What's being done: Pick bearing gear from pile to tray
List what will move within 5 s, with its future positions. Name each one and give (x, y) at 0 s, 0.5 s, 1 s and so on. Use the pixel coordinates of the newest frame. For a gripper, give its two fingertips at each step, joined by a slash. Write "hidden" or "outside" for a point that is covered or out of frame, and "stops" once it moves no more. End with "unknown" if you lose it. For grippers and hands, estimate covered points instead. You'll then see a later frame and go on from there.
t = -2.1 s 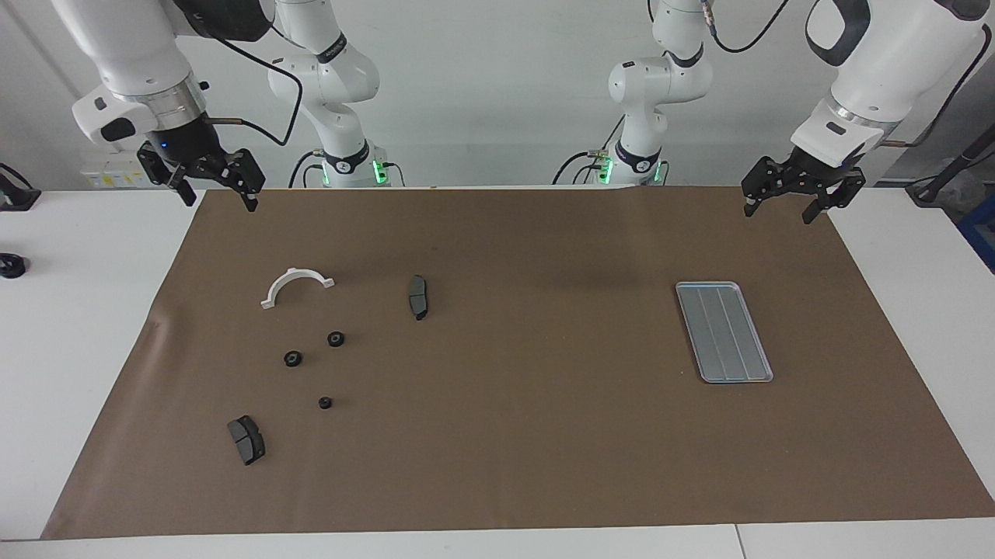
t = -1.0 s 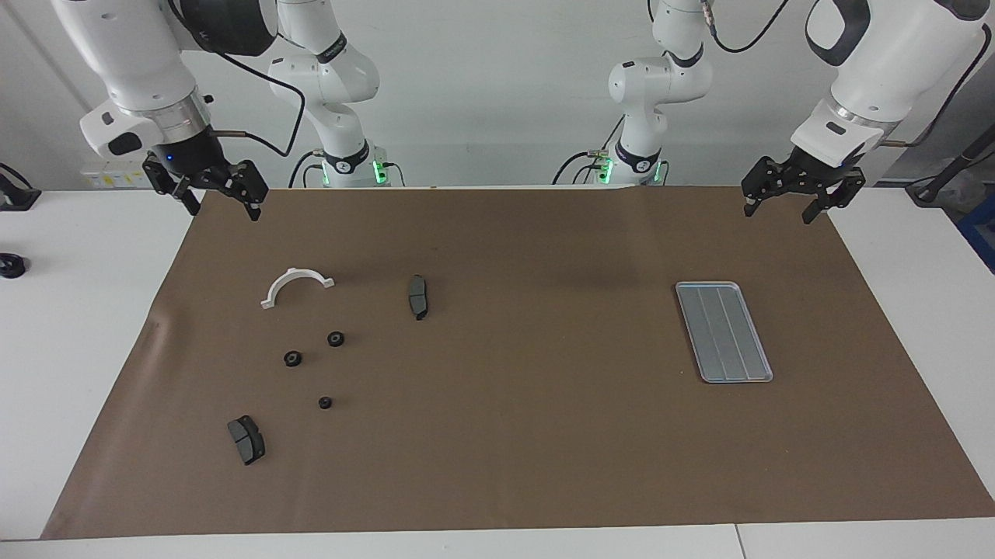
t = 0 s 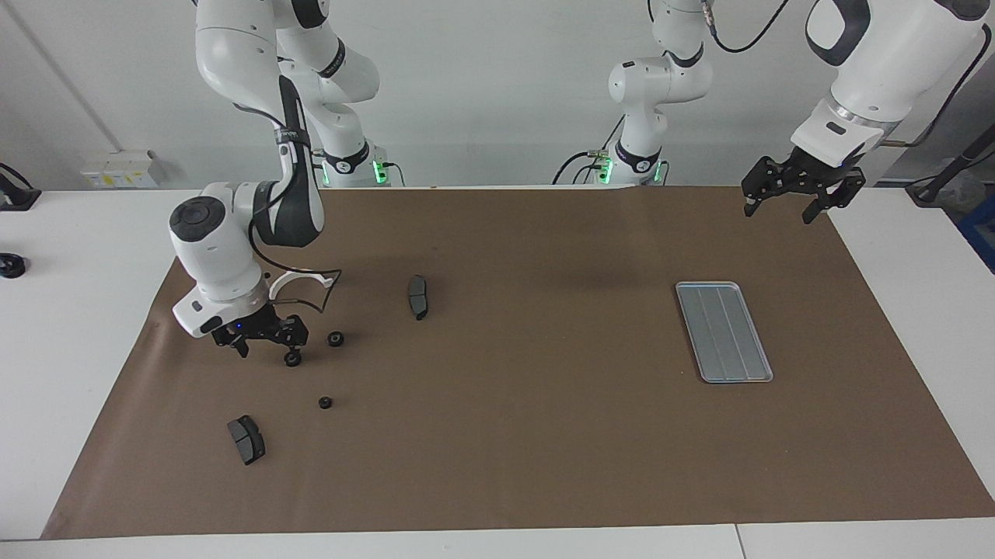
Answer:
black bearing gear: (292, 359) (292, 359) (292, 359) (292, 359) (292, 359) (292, 359) (337, 353) (442, 337) (502, 351) (505, 359) (505, 359)
robot's left gripper: (752, 212)/(806, 217) (752, 212)/(806, 217) (752, 212)/(806, 217) (752, 212)/(806, 217) (752, 212)/(806, 217) (752, 212)/(806, 217) (752, 212)/(806, 217) (752, 212)/(806, 217) (752, 212)/(806, 217) (752, 212)/(806, 217) (736, 224)/(791, 231)
robot's right gripper: (245, 352)/(293, 353) (261, 354)/(305, 352) (276, 356)/(305, 354) (275, 356)/(303, 355) (278, 358)/(305, 356) (283, 359)/(299, 358) (323, 351)/(340, 353) (455, 332)/(472, 334) (500, 353)/(515, 356) (471, 341)/(513, 351) (344, 330)/(392, 335)

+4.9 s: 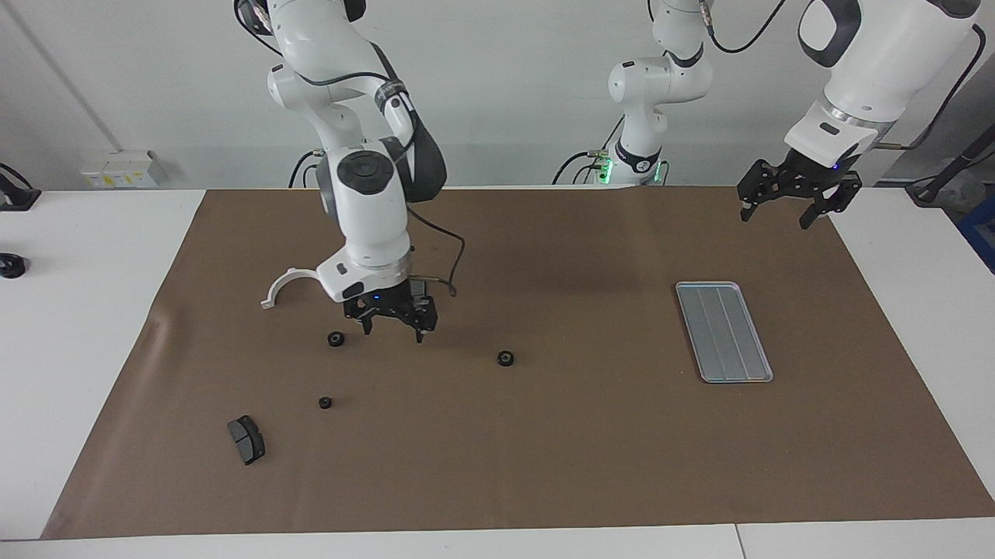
black bearing gear: (505, 359) (505, 359) (505, 359) (505, 359) (505, 359) (505, 359) (505, 359) (505, 359) (583, 341) (670, 321) (716, 311)
black bearing gear: (336, 339) (336, 339) (336, 339) (336, 339) (336, 339) (336, 339) (340, 324) (343, 318) (420, 315) (493, 333) (508, 348)
robot's left gripper: (748, 216)/(803, 222) (655, 257)/(708, 266) (571, 299)/(621, 306) (502, 336)/(547, 340) (485, 350)/(529, 349) (481, 357)/(523, 355) (493, 361)/(514, 359) (502, 363)/(518, 362) (574, 346)/(591, 345) (669, 320)/(685, 319) (717, 311)/(733, 310)
robot's right gripper: (372, 332)/(420, 340) (304, 344)/(351, 336) (312, 340)/(352, 331) (321, 340)/(347, 334) (326, 342)/(342, 338) (328, 339)/(344, 339) (329, 324)/(346, 325) (338, 311)/(356, 311) (406, 313)/(424, 314) (492, 332)/(508, 333) (496, 341)/(523, 344)

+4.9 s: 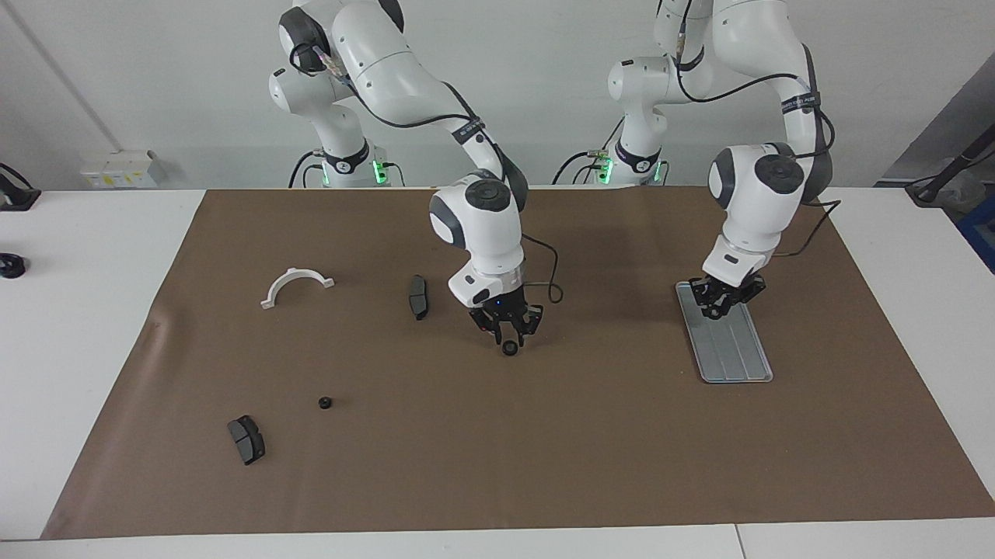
black bearing gear: (508, 348) (507, 349) (507, 349) (507, 349) (507, 349) (507, 349) (507, 349) (507, 349) (507, 349) (511, 350) (538, 352)
small black bearing gear: (325, 402) (325, 402) (325, 402) (325, 402) (325, 402) (325, 402) (325, 402) (325, 402) (325, 397) (312, 367) (349, 354)
robot's left gripper: (708, 314)/(724, 313) (721, 308)/(736, 308) (712, 305)/(752, 304) (684, 311)/(731, 314) (596, 322)/(643, 326) (526, 349)/(571, 351) (506, 355)/(552, 359) (487, 354)/(530, 358) (492, 354)/(528, 356) (500, 353)/(520, 354) (531, 358)/(547, 357)
robot's right gripper: (500, 343)/(520, 345) (442, 340)/(487, 348) (296, 368)/(347, 370) (280, 387)/(328, 387) (306, 399)/(332, 398) (309, 403)/(332, 402) (312, 403)/(332, 402) (315, 403)/(329, 402) (320, 400)/(332, 400) (305, 366)/(317, 367) (344, 352)/(356, 352)

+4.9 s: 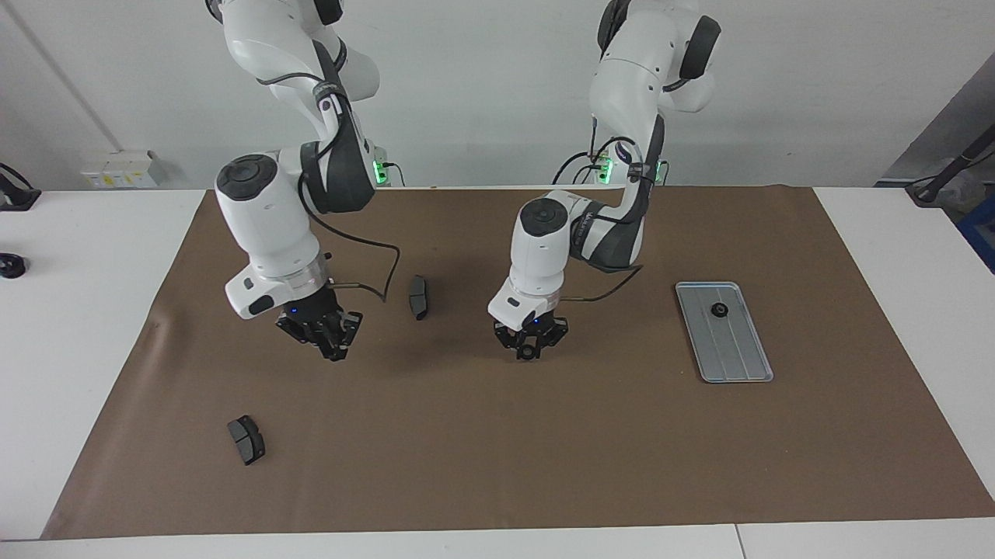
black bearing gear: (527, 353) (635, 348) (704, 349) (741, 350) stops
small black bearing gear: (336, 356) (459, 339) (496, 356) (518, 365) stops
robot's left gripper: (524, 357)/(540, 356) (633, 351)/(649, 349) (729, 355)/(744, 352) (745, 356)/(759, 352) (735, 357)/(750, 353) (731, 349)/(772, 340) (644, 341)/(691, 341) (550, 348)/(596, 351) (513, 360)/(557, 363) (497, 360)/(538, 362) (508, 365)/(532, 366)
robot's right gripper: (334, 353)/(347, 354) (455, 340)/(466, 340) (507, 353)/(518, 354) (487, 367)/(521, 369) (351, 360)/(400, 368) (254, 335)/(304, 345) (201, 281)/(254, 288) (188, 215)/(243, 219) (193, 216)/(248, 220) (196, 216)/(252, 220) (200, 205)/(256, 209)

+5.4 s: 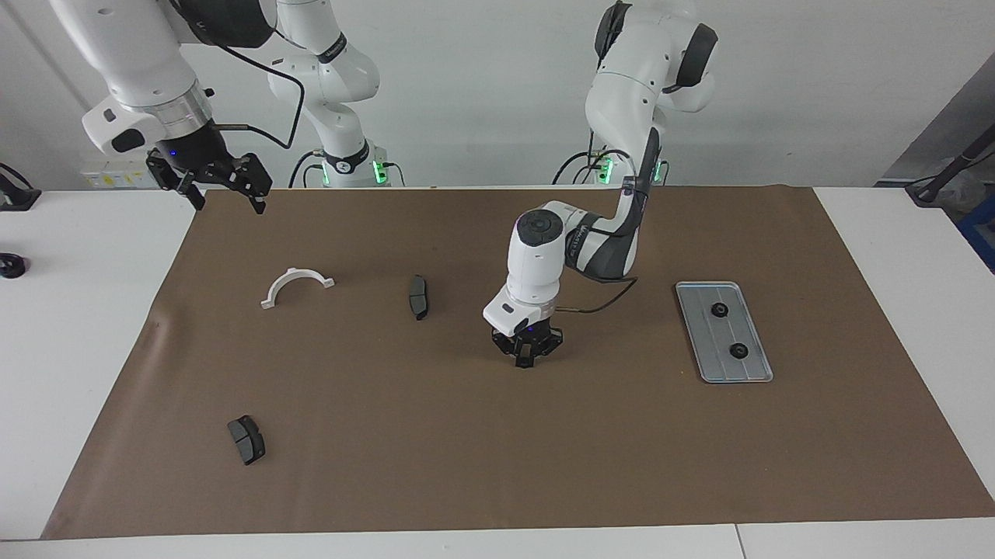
small black bearing gear: (524, 362) (570, 347) (679, 324) (707, 329) (714, 333) stops
robot's left gripper: (518, 364)/(529, 364) (565, 349)/(576, 348) (676, 327)/(687, 326) (710, 335)/(720, 333) (700, 334)/(729, 329) (711, 311)/(756, 310) (742, 272)/(794, 271) (755, 239)/(809, 240) (746, 239)/(799, 241) (738, 232)/(791, 235) (745, 229)/(798, 232)

